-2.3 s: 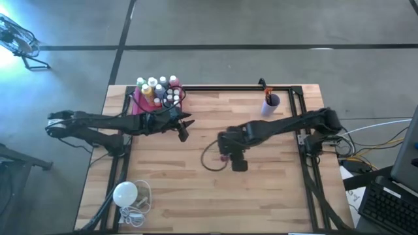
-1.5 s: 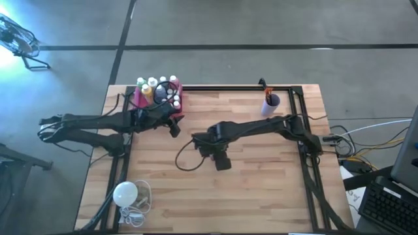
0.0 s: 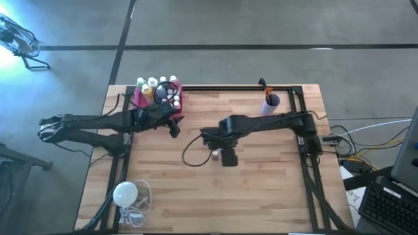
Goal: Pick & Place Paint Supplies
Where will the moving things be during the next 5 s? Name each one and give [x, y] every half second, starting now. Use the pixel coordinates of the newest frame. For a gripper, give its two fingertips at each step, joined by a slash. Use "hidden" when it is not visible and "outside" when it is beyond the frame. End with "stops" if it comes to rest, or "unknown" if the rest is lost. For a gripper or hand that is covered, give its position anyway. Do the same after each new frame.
robot's left gripper: [180, 111]/[184, 116] [185, 114]/[188, 120] [189, 117]/[191, 124] [197, 130]/[198, 136] [202, 135]/[203, 142] [203, 141]/[204, 148] [207, 145]/[208, 151] [211, 145]/[211, 153] [212, 145]/[212, 156] [215, 146]/[215, 156] [215, 146]/[216, 156]
robot's right gripper: [225, 153]/[225, 146] [241, 147]/[241, 144] [253, 141]/[253, 141] [260, 138]/[260, 138] [263, 134]/[263, 134] stops

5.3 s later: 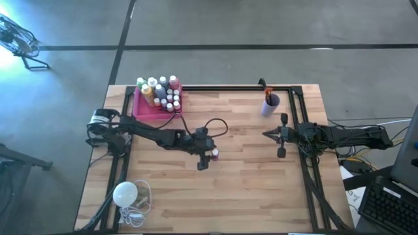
small pink paint bottle with white cap: [215, 155] [215, 155] [215, 154] [215, 154] [210, 150] [199, 142] [184, 131] [169, 120] [158, 110] stops
robot's left gripper: [216, 147]/[216, 157] [216, 147]/[217, 157] [216, 146]/[217, 156] [216, 148]/[217, 154] [215, 148]/[215, 153] [203, 136]/[205, 141] [185, 126]/[187, 131] [166, 115]/[169, 118] [156, 106]/[161, 109] [157, 103]/[161, 106] [161, 105]/[165, 107]

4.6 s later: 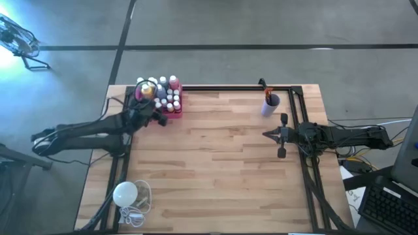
robot's left gripper: [157, 104]/[162, 106] [161, 105]/[165, 108] [162, 106]/[167, 108] [162, 106]/[167, 108] [163, 106]/[168, 109] [163, 106]/[169, 109] [163, 104]/[169, 108] [163, 102]/[169, 106] [174, 98]/[179, 103] [190, 107]/[190, 108] [179, 114]/[179, 116]

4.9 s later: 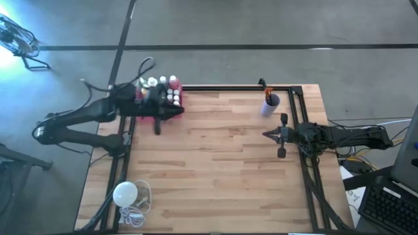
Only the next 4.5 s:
robot's left gripper: [186, 108]/[186, 109] [156, 134]/[155, 136] [154, 147]/[154, 149] [161, 150]/[160, 152] stops

